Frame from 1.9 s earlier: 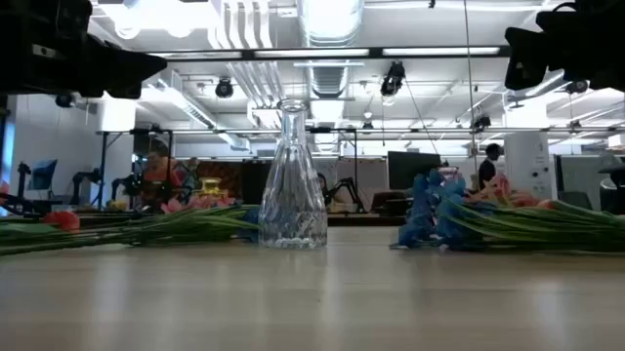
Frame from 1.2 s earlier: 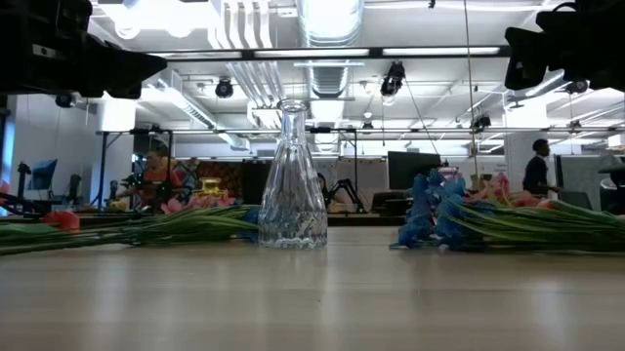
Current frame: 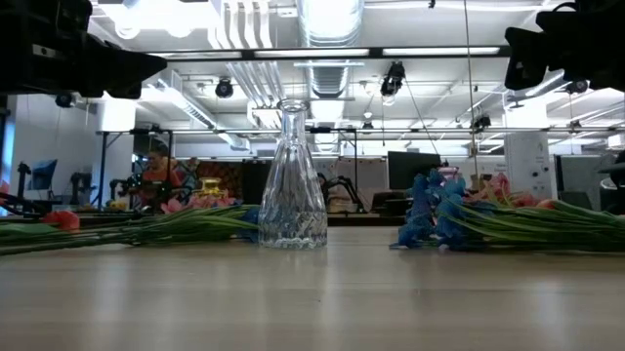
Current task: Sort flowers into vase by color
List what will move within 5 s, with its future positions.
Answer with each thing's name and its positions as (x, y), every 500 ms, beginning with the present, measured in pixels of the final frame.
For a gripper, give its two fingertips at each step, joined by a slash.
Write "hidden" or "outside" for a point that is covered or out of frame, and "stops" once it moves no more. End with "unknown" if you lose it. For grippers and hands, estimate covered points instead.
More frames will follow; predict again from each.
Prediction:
robot's left gripper: (161, 62)/(161, 62) (161, 62)/(161, 62) (160, 49)/(160, 49) (161, 22)/(161, 22) (171, 29)/(171, 29) (202, 28)/(202, 28) (219, 31)/(219, 31) (215, 34)/(215, 34) stops
robot's right gripper: (532, 38)/(505, 50) (532, 38)/(505, 50) (532, 37)/(505, 49) (502, 8)/(484, 32) (490, 78)/(483, 99) (481, 79)/(477, 100) (505, 121)/(496, 140) (528, 124)/(517, 133) (563, 156)/(536, 169) (576, 214)/(546, 215) (562, 244)/(536, 238)

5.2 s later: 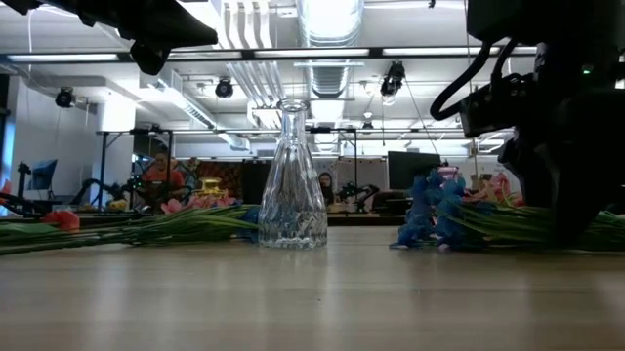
blue flower bunch: (503, 218) (502, 216) (498, 211) (480, 131) (469, 56) (452, 15) (386, 13) (315, 13) (302, 19) (302, 25) (300, 34)
robot's left gripper: (215, 38)/(215, 38) (216, 40)/(216, 40) (216, 40)/(216, 40) (216, 40)/(216, 40) (222, 29)/(222, 29) outside outside (190, 35)/(190, 35) (183, 58)/(183, 58) stops
robot's right gripper: (559, 247)/(535, 241) (542, 243)/(533, 241) (534, 232)/(533, 232) (482, 158)/(481, 159) (472, 68)/(471, 69) outside outside outside outside outside outside

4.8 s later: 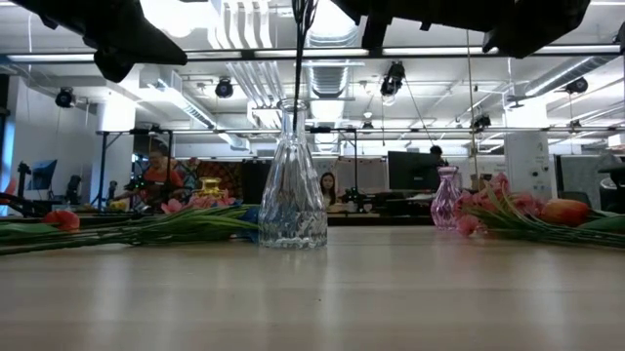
blue flower bunch: (302, 29) (298, 40) (296, 48) (296, 59) (295, 71) (297, 72) stops
robot's left gripper: (185, 59)/(185, 59) (185, 59)/(185, 59) (185, 59)/(185, 59) (185, 59)/(185, 59) (185, 59)/(185, 59) (185, 59)/(185, 59) (185, 57)/(185, 57) (176, 91)/(176, 91) (87, 135)/(87, 135) outside outside
robot's right gripper: outside (297, 2)/(297, 4) (295, 4)/(295, 6) (293, 1)/(298, 16) (289, 15)/(296, 36) (299, 21)/(306, 45) (321, 29)/(326, 55) (369, 39)/(370, 64) (374, 38)/(373, 64) (376, 34)/(375, 61) (376, 33)/(375, 61)

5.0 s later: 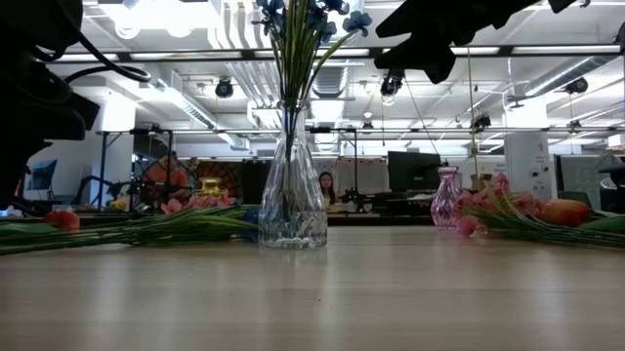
red-orange tulip: (31, 225) (31, 225) (30, 226) (28, 228) (57, 185) (132, 76) (160, 39) (188, 36) (219, 34) (215, 62) (213, 83)
robot's left gripper: outside outside outside outside (56, 178)/(57, 178) (167, 47)/(167, 47) outside outside outside (219, 39)/(219, 39) (216, 63)/(216, 63)
robot's right gripper: (376, 33)/(375, 61) (376, 33)/(375, 61) (377, 34)/(375, 61) (376, 34)/(375, 61) (377, 34)/(375, 61) (377, 34)/(375, 61) (375, 31)/(373, 57) (377, 24)/(375, 50) (377, 23)/(375, 49) stops

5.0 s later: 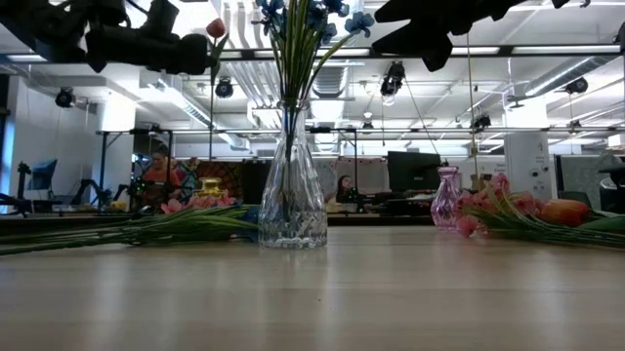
red-orange tulip: (213, 83) (220, 98) (223, 109) (221, 116) (220, 119) (228, 131) (235, 142) stops
robot's left gripper: (216, 63)/(216, 63) (222, 79)/(222, 79) (227, 93)/(227, 93) (224, 100)/(224, 100) (222, 102)/(225, 102) (219, 111)/(226, 111) (213, 109)/(223, 110) (212, 93)/(221, 90) (218, 79)/(222, 69) (210, 49)/(208, 32) (205, 43)/(201, 22)
robot's right gripper: (375, 19)/(373, 46) (375, 19)/(373, 46) (375, 19)/(373, 46) (375, 19)/(373, 46) (375, 18)/(373, 46) (377, 15)/(374, 44) (384, 26)/(382, 54) (412, 70)/(412, 94) (467, 113)/(471, 136) (531, 145)/(542, 163) (586, 131)/(601, 155)

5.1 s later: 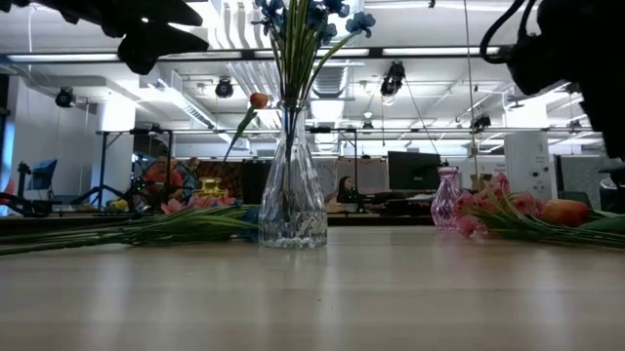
pink flower bunch: (527, 216) (527, 216) (527, 216) (527, 216) (527, 216) (524, 217) (517, 216) (483, 214) (478, 174) (473, 134) (454, 69)
robot's left gripper: (205, 45)/(202, 25) (190, 78)/(189, 63) stops
robot's right gripper: (603, 129)/(620, 154) outside outside (570, 177)/(589, 186) (552, 218)/(570, 219) (546, 246)/(561, 244) (541, 254)/(548, 252) (541, 246)/(541, 246) (532, 195)/(532, 195) (514, 148)/(514, 148) (451, 86)/(451, 86)

